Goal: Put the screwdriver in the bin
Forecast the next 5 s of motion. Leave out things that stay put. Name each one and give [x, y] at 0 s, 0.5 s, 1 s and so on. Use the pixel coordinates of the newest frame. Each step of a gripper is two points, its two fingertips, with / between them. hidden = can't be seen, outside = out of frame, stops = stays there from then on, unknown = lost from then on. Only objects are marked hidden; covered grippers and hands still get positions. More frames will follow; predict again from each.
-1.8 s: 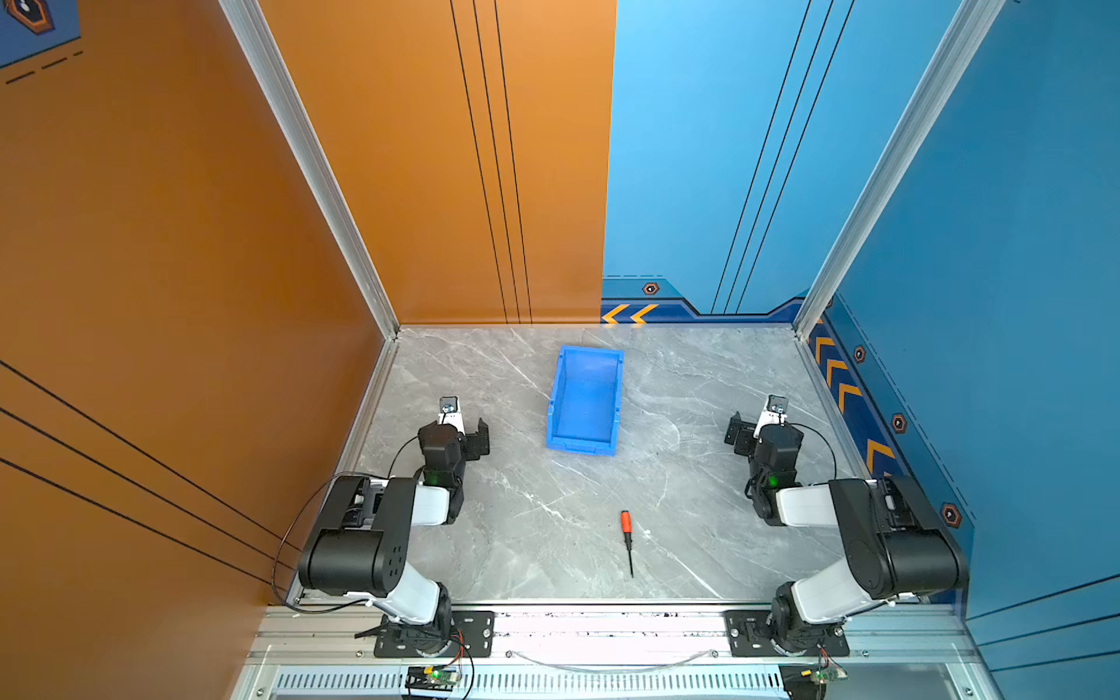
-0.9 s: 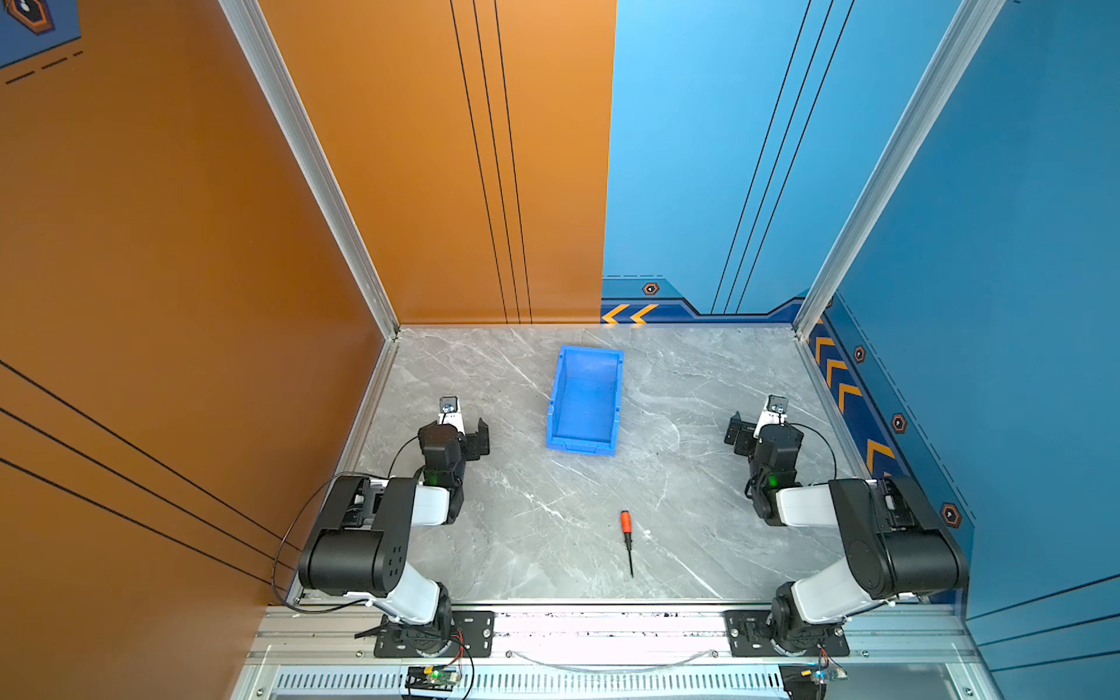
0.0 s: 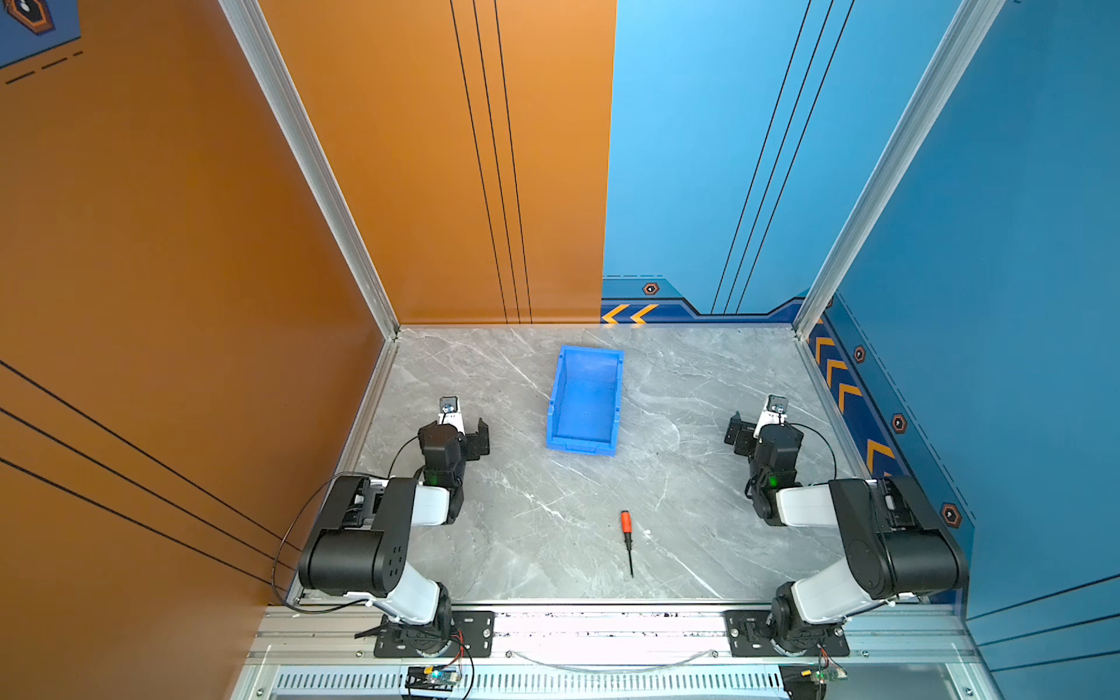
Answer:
orange-handled screwdriver: [628, 537] [628, 537] [628, 537] [628, 537] [628, 537] [628, 537] [628, 537] [631, 537] [629, 527] [617, 491] [590, 419]
left gripper: [439, 418]/[481, 418] [443, 411]/[486, 411] [454, 407]/[498, 408] [501, 425]/[543, 433] [547, 459]/[586, 479] [535, 480]/[576, 496] [520, 478]/[562, 490] [517, 479]/[559, 490] stops
right gripper: [735, 411]/[775, 420] [727, 405]/[769, 413] [714, 409]/[757, 414] [673, 450]/[716, 446] [631, 487]/[673, 475] [614, 506]/[652, 495] [615, 516]/[641, 507] [620, 521]/[636, 516] [617, 511]/[631, 507] [605, 473]/[619, 470] [582, 400]/[596, 400]

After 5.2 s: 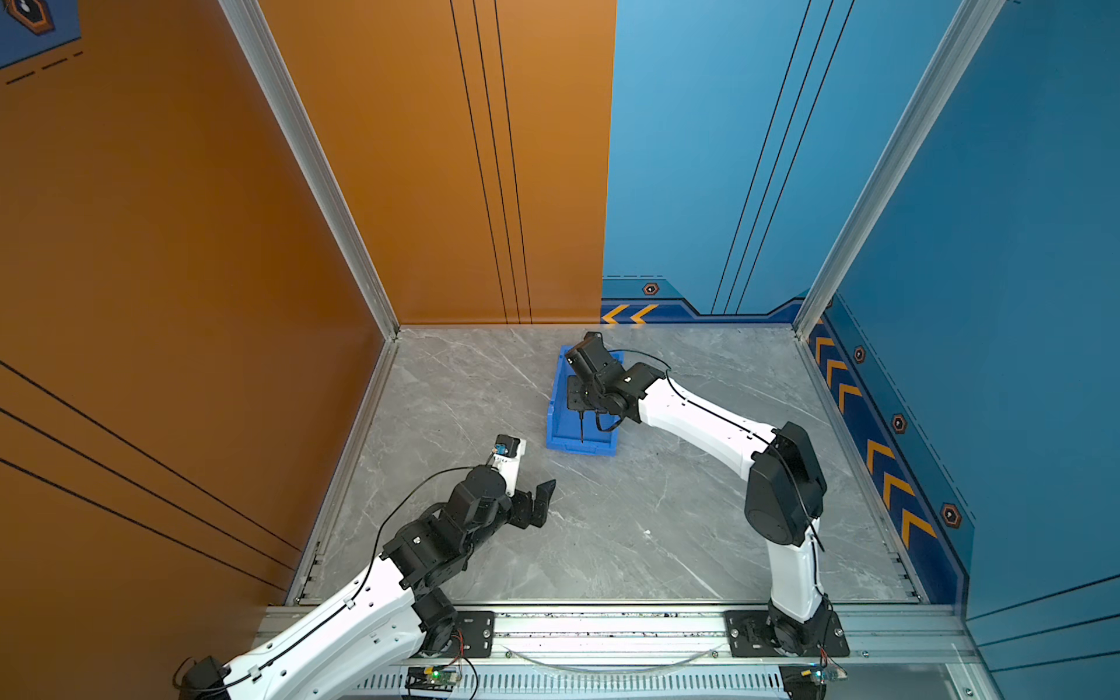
left gripper: [513, 473]/[555, 480] [508, 468]/[552, 475] [506, 466]/[550, 473] [506, 466]/[549, 473] [506, 462]/[549, 469] [506, 462]/[549, 467] [506, 462]/[549, 467] [504, 463]/[548, 468] [501, 463]/[545, 469] [494, 462]/[538, 468] [475, 457]/[519, 460]
right gripper: [574, 390]/[588, 390] [575, 380]/[589, 380] [576, 384]/[590, 384] [577, 390]/[591, 390] [579, 395]/[593, 395] [579, 395]/[593, 395] [576, 395]/[597, 397] [578, 390]/[606, 393] [584, 383]/[615, 385] [614, 393]/[650, 396] [677, 411]/[718, 416]

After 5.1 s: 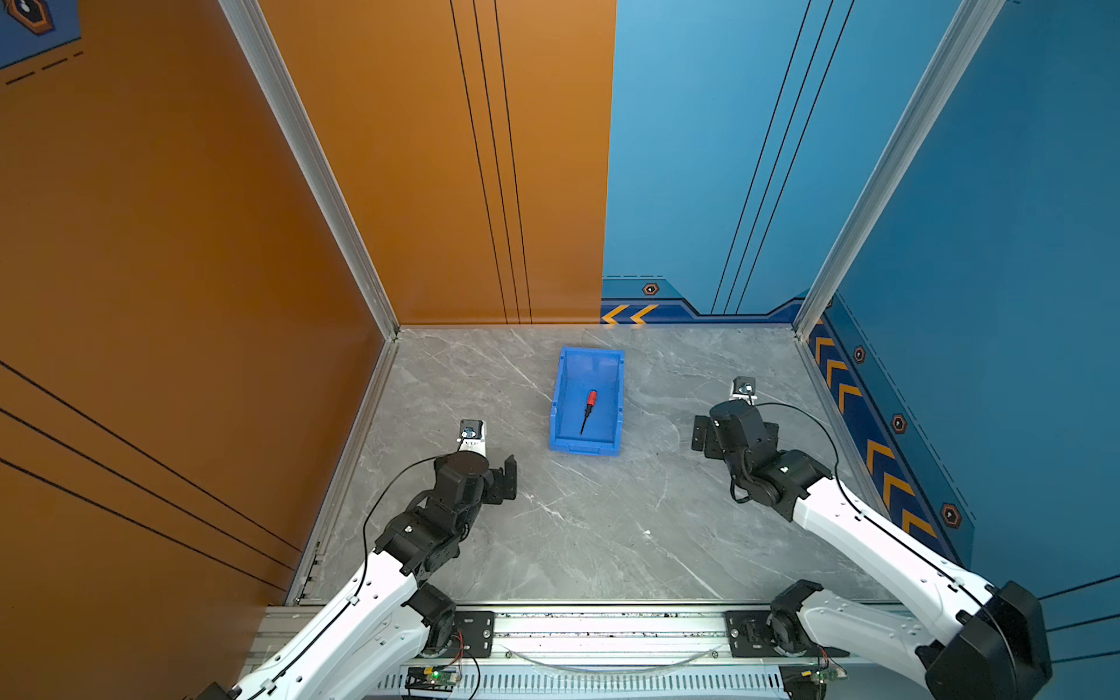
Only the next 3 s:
left gripper: [469, 455]/[513, 457] [434, 446]/[478, 444] [435, 434]/[479, 433] [440, 422]/[483, 422] stops
right gripper: [697, 416]/[739, 422] [740, 436]/[781, 446] [728, 425]/[770, 430] [726, 416]/[768, 422] stops

